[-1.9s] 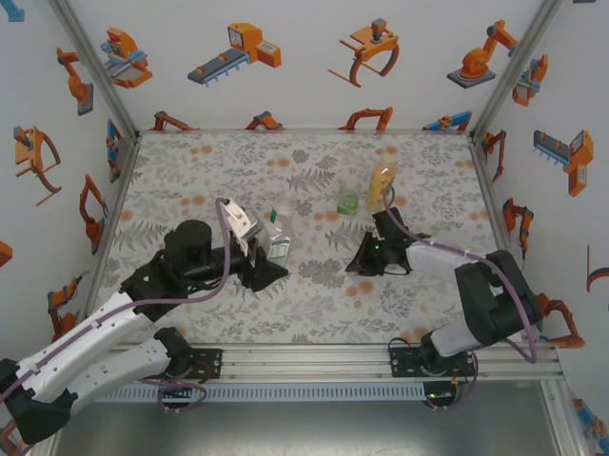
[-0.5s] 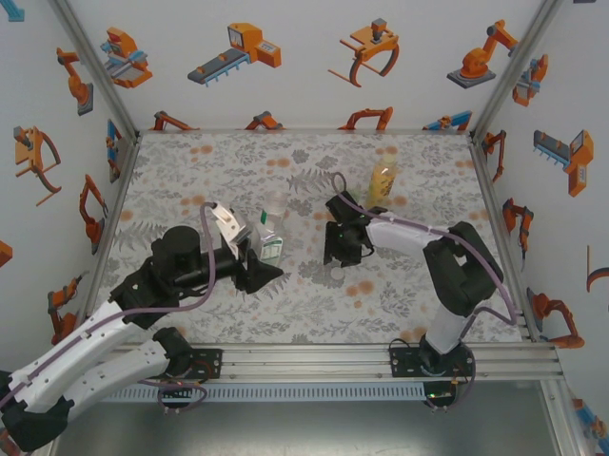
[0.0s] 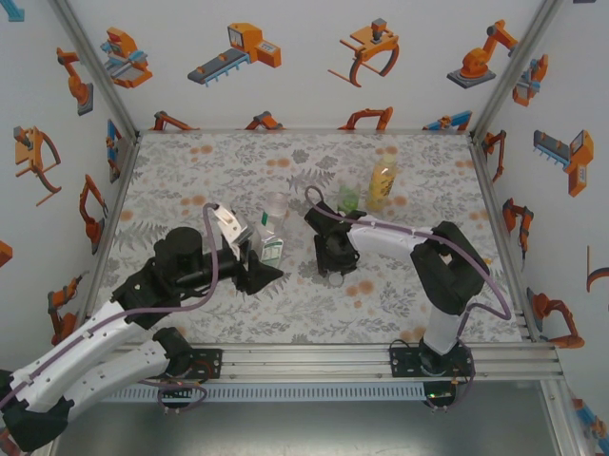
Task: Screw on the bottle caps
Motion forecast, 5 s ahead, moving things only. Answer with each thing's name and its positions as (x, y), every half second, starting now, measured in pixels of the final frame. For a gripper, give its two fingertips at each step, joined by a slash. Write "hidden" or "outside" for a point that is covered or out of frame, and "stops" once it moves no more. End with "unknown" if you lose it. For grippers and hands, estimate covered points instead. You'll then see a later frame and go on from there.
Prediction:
clear bottle with green-white label: (272, 235) (275, 236) (275, 247) (276, 258) (278, 269) (281, 279) (283, 284) (286, 287) (283, 286) (281, 280) (285, 276)
white bottle cap: (336, 279) (336, 280) (337, 272) (338, 262) (331, 266) (324, 269) (319, 272) (321, 278) (317, 278) (311, 272) (315, 267)
robot's left gripper: (271, 243)/(281, 258) (273, 243)/(284, 258) (273, 244)/(283, 259) (272, 261)/(280, 280) (270, 273)/(274, 295) (273, 282)/(273, 305) (275, 283)/(275, 305) (277, 285)/(276, 307) (277, 290)/(276, 311) (270, 282)/(272, 303) (274, 276)/(276, 297)
robot's right gripper: (324, 260)/(339, 259) (326, 266)/(340, 265) (329, 265)/(342, 263) (324, 245)/(337, 241) (321, 254)/(327, 240) (313, 269)/(312, 251) (308, 278)/(306, 260) (308, 283)/(306, 264) (306, 282)/(305, 264) (306, 252)/(316, 255) (311, 240)/(325, 250)

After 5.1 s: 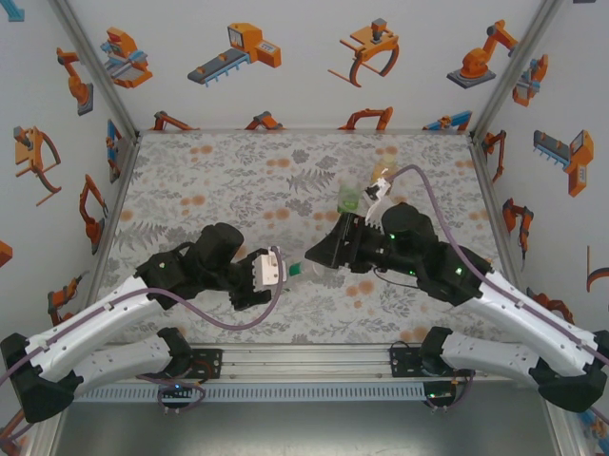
robot's right gripper: (316, 234)/(332, 239) (317, 275)/(320, 245) (315, 287)/(310, 260) (313, 285)/(309, 263) (309, 277)/(310, 260) (320, 250)/(329, 254) (327, 240)/(339, 241) (323, 279)/(325, 250) (318, 285)/(314, 260) (315, 277)/(315, 259) (317, 250)/(325, 246)

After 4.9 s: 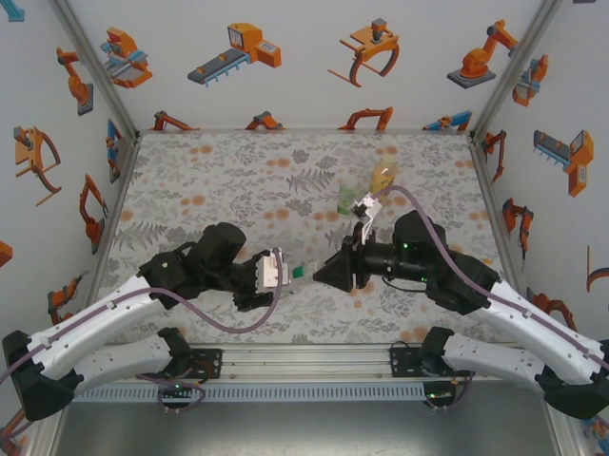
clear bottle with green-white label: (290, 276) (290, 274) (289, 273) (298, 246) (308, 219) (317, 193) stops
white bottle cap: (320, 271) (319, 264) (318, 262) (318, 230) (318, 198) (319, 166) (317, 167) stops
robot's left gripper: (284, 278)/(284, 299) (283, 275)/(284, 296) (281, 273)/(284, 297) (278, 264)/(282, 297) (271, 265)/(277, 298) (269, 265)/(277, 297) (268, 265)/(276, 298) (272, 261)/(283, 295) (265, 237)/(285, 269) (210, 212)/(243, 224) (177, 222)/(210, 222)
robot's right gripper: (315, 255)/(323, 247) (321, 244)/(330, 249) (321, 241)/(331, 248) (329, 213)/(343, 217) (325, 175)/(339, 175) (314, 150)/(327, 149) (313, 149)/(327, 148) (312, 140)/(332, 138) (342, 146)/(381, 141) (401, 198)/(439, 200) (413, 217)/(447, 221)

